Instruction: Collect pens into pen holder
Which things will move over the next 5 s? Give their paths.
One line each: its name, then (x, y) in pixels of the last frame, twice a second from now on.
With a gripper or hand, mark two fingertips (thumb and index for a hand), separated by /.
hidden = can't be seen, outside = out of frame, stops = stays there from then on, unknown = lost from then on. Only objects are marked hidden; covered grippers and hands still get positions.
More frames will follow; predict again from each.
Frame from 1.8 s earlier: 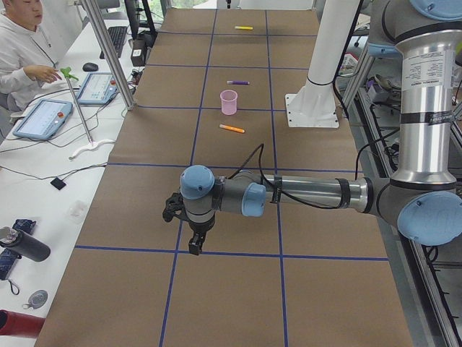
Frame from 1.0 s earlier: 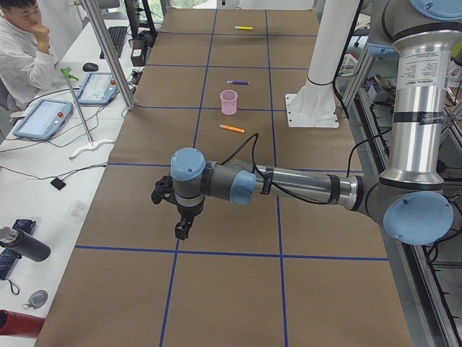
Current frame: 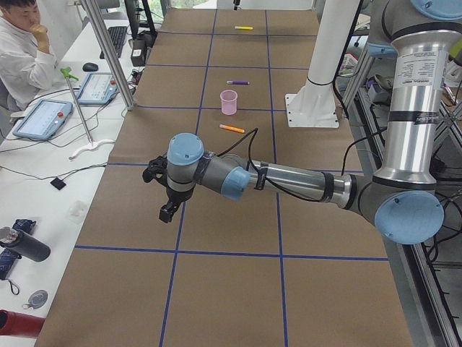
yellow pen: (244, 28) (244, 28) (244, 28) (244, 28) (244, 28) (244, 28) (240, 27) (235, 27) (229, 27) (217, 32) (204, 37)
person's hand: (35, 30)/(36, 24) (33, 39)/(37, 38) (32, 48)/(38, 51) outside outside outside outside outside outside outside outside
robot's left gripper: (169, 220)/(185, 200) (169, 219)/(185, 199) (168, 219)/(185, 199) (168, 220)/(185, 200) (169, 220)/(185, 200) (169, 221)/(185, 201) (169, 221)/(185, 201) (169, 221)/(185, 201) (169, 221)/(185, 201) (164, 213)/(182, 194) (159, 199)/(179, 184)
robot's right gripper: (235, 10)/(234, 4) (236, 20)/(237, 14) (238, 27)/(239, 21) (239, 28)/(240, 24) (240, 29)/(240, 25) (240, 29)/(240, 26) (239, 30)/(239, 28) (236, 30)/(236, 28) (223, 27)/(223, 26) (206, 26)/(206, 25) (196, 35)/(195, 35)

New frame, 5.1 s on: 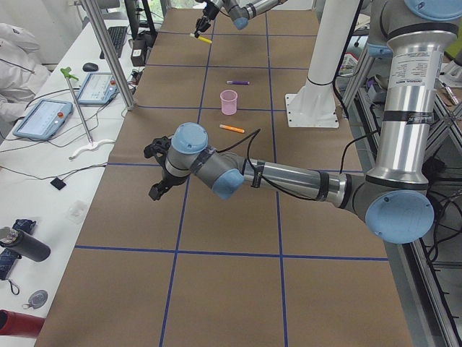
yellow pen: (201, 38) (206, 56) (211, 67) (217, 76) (222, 85) (225, 91) (226, 95) (227, 99) stops
robot's left gripper: (158, 198)/(178, 183) (157, 200)/(177, 186) (156, 209)/(176, 194) (155, 208)/(175, 193) (155, 207)/(175, 193) (154, 207)/(175, 193) (156, 205)/(174, 188) (171, 202)/(181, 182) (199, 199)/(200, 177) (220, 190)/(217, 171) (226, 192)/(221, 175)
robot's right gripper: (195, 38)/(194, 38) (199, 55)/(198, 54) (210, 71)/(209, 70) (218, 79)/(217, 78) (218, 84)/(218, 83) (219, 87)/(218, 84) (220, 82)/(215, 75) (205, 77)/(203, 69) (198, 55)/(199, 48) (197, 35)/(200, 28) (205, 24)/(205, 17)

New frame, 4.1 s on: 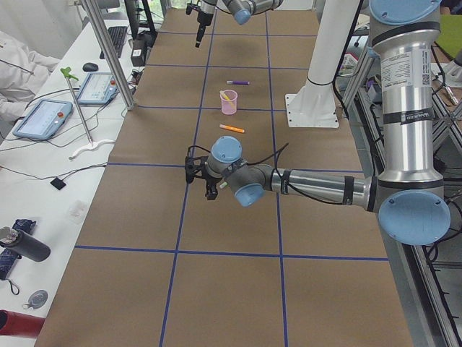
green pen: (232, 179) (232, 179) (232, 179) (232, 179) (232, 179) (232, 179) (232, 179) (232, 180) (232, 180) (224, 157) (216, 135)
robot's left gripper: (206, 196)/(205, 174) (224, 191)/(220, 172) (225, 191)/(220, 174) (225, 185)/(219, 172) (226, 185)/(220, 175) (227, 187)/(222, 178) (228, 188)/(223, 180) (228, 188)/(225, 182) (228, 188)/(225, 183) (227, 181)/(225, 178) (214, 153)/(213, 150)
robot's right gripper: (197, 49)/(199, 42) (199, 30)/(200, 23) (207, 24)/(207, 17) stops

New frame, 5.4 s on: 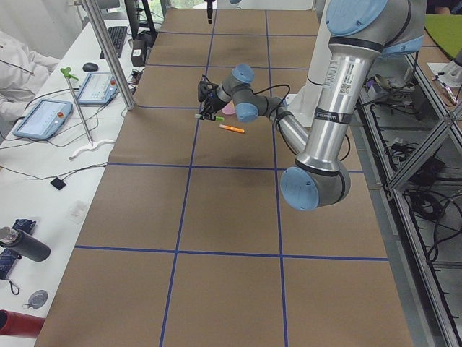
green pen: (209, 117) (212, 103) (215, 89) (217, 83) (221, 85) (224, 92) (227, 98) hidden hidden hidden hidden
robot's left gripper: (202, 120)/(202, 117) (208, 89)/(208, 87) (209, 78)/(210, 76) (211, 79)/(212, 77) (214, 82)/(216, 80) (217, 85)/(219, 82) (216, 85)/(224, 73) (214, 94)/(222, 81) (208, 125)/(214, 111) (201, 157)/(209, 143) (195, 167)/(205, 153)
robot's right gripper: (210, 24)/(210, 17) (210, 24)/(211, 17) (209, 23)/(210, 16) (209, 22)/(209, 15) (209, 22)/(209, 15) (207, 21)/(207, 14) (203, 19)/(203, 13) (202, 26)/(200, 20) (205, 37)/(205, 31) (215, 54)/(216, 47) (225, 72)/(227, 64)

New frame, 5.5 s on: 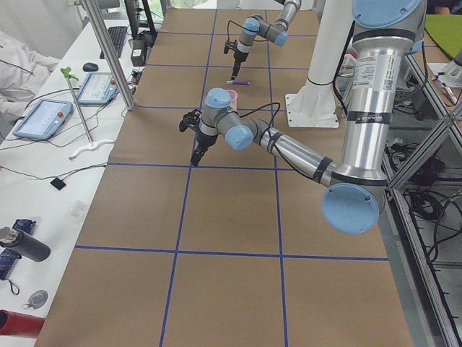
purple pen: (238, 82) (238, 82) (238, 82) (236, 81) (233, 79) (229, 77) (223, 74) (217, 73) (224, 77) (226, 81) (228, 91)
robot's right gripper: (233, 80)/(234, 72) (235, 84)/(235, 75) (233, 87)/(233, 79) (233, 86)/(233, 82) (232, 84)/(232, 82) (224, 79)/(224, 77) (212, 72)/(212, 70) (211, 70)/(212, 69) (217, 74)/(218, 73) (221, 78)/(221, 77) (220, 81)/(221, 78)

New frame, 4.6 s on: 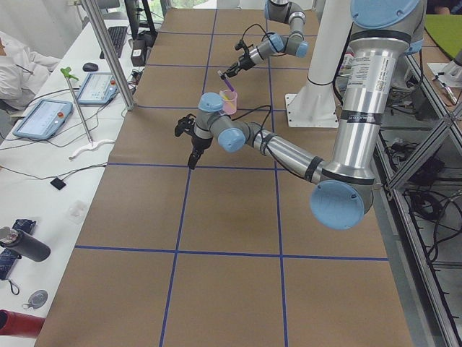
purple pen: (226, 82) (228, 93) (229, 100) hidden hidden hidden hidden hidden hidden hidden hidden
robot's left gripper: (192, 168)/(201, 154) (192, 168)/(200, 154) (196, 153)/(205, 140) (210, 135)/(218, 122) (216, 133)/(223, 121) (222, 133)/(228, 123) (227, 133)/(232, 124) (228, 133)/(233, 125) (230, 132)/(234, 126) (231, 132)/(234, 127) (230, 128)/(231, 125)
robot's right gripper: (221, 78)/(221, 77) (220, 81)/(222, 78) (216, 82)/(220, 76) (209, 69)/(211, 61) (207, 57)/(208, 50) (206, 52)/(206, 45) stops

